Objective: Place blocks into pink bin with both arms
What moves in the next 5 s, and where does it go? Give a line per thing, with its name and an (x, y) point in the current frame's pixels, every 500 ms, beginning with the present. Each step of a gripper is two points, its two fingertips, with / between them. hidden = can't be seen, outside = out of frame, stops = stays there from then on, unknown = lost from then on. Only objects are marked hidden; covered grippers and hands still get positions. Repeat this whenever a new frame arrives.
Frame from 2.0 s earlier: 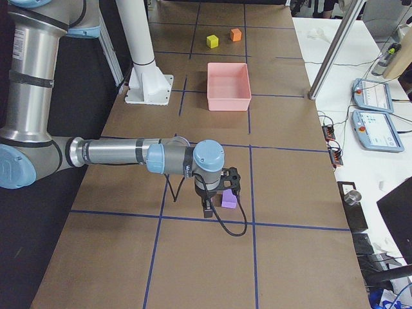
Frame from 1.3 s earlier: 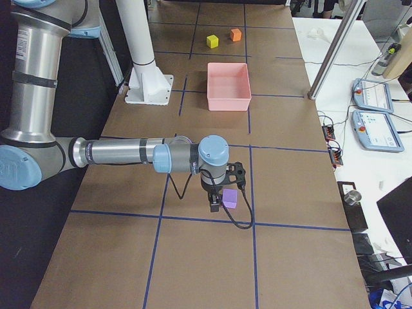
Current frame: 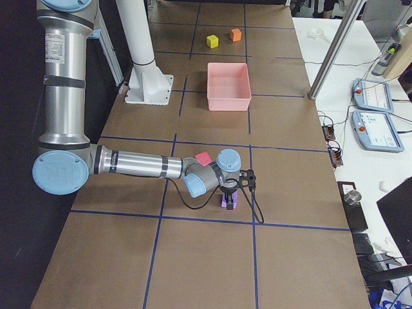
purple block: (229, 199) (229, 199) (235, 189) (241, 155) (246, 109) (231, 85) (225, 80) (223, 85) (222, 90) stops
robot's left gripper: outside outside outside outside outside outside outside (234, 4)/(233, 9) (233, 20)/(237, 25) (234, 26)/(238, 32) (234, 30)/(238, 35)
robot's right gripper: (228, 187)/(229, 206) (226, 190)/(227, 208) (229, 187)/(231, 199) (242, 155)/(245, 166) (242, 106)/(242, 116) (228, 77)/(227, 85) (221, 72)/(219, 81) (227, 70)/(226, 81) (235, 78)/(235, 89) (235, 81)/(236, 92) (235, 83)/(236, 94)

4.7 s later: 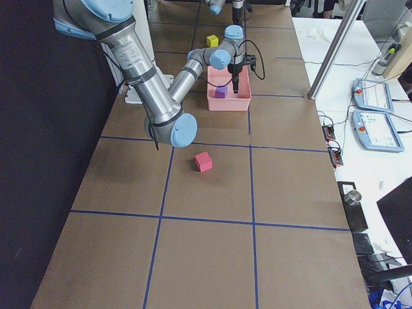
red block: (203, 162) (203, 162) (203, 162) (203, 162) (203, 162) (203, 162) (203, 162) (203, 162) (203, 162) (209, 149) (214, 135)
orange block: hidden hidden hidden (243, 33) (242, 45) (242, 56) (241, 64) (240, 71) (239, 79) stops
robot's left gripper: (235, 27)/(238, 32) (233, 31)/(237, 37) (232, 34)/(235, 39) (240, 33)/(242, 37) (249, 37)/(249, 40) (243, 55)/(243, 58) (236, 63)/(235, 70) (233, 66)/(231, 74) (233, 66)/(231, 74) (233, 66)/(231, 74) (233, 61)/(230, 68)
robot's right gripper: (235, 81)/(236, 93) (235, 84)/(235, 95) (234, 86)/(235, 97) (235, 87)/(235, 98) (233, 95)/(235, 107) (229, 108)/(233, 121) (221, 126)/(227, 140) (212, 140)/(217, 154) (202, 149)/(208, 163) (198, 156)/(202, 166) (203, 143)/(206, 152)

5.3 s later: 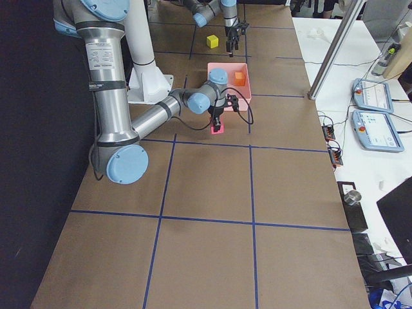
red block: (218, 127) (225, 114) (232, 101) (234, 97) (233, 97) (232, 97) (232, 97) (232, 97) (232, 97) (232, 97) hidden
yellow block: (212, 41) (212, 41) (212, 41) (212, 41) (212, 41) (212, 41) (212, 41) (214, 41) (218, 39) (221, 37) (225, 41)
robot's left gripper: (237, 50)/(232, 57) (239, 31)/(232, 37) (233, 26)/(226, 32) (224, 30)/(215, 34) (218, 34)/(209, 37) (217, 35)/(208, 38) (216, 37)/(207, 40) (216, 41)/(207, 44) (213, 42)/(207, 44) (222, 37)/(217, 39) (232, 34)/(228, 37)
robot's right gripper: (213, 122)/(215, 131) (223, 89)/(223, 97) (228, 75)/(226, 85) (229, 75)/(226, 86) (228, 77)/(226, 87) (227, 78)/(225, 89) (227, 80)/(224, 90) (226, 80)/(224, 91) (226, 79)/(224, 90) (227, 80)/(226, 91) (228, 88)/(229, 100)

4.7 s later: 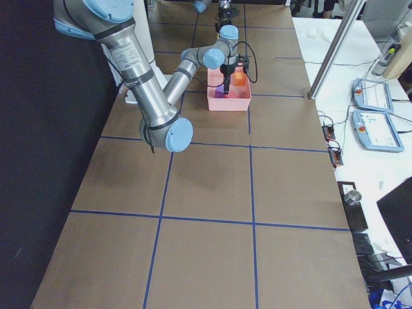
yellow block: (223, 36) (226, 44) (229, 51) (228, 61) (225, 73) (223, 80) stops
robot's left gripper: (227, 36)/(221, 38) (233, 36)/(229, 39) (231, 52)/(229, 56) (230, 52)/(227, 59) (234, 42)/(228, 48) (244, 20)/(237, 26) outside/(234, 3) outside outside stops
robot's right gripper: (227, 82)/(226, 94) (228, 93)/(230, 105) (228, 109)/(233, 122) (224, 125)/(231, 139) (216, 147)/(224, 163) (200, 169)/(207, 189) (195, 181)/(199, 203) stops

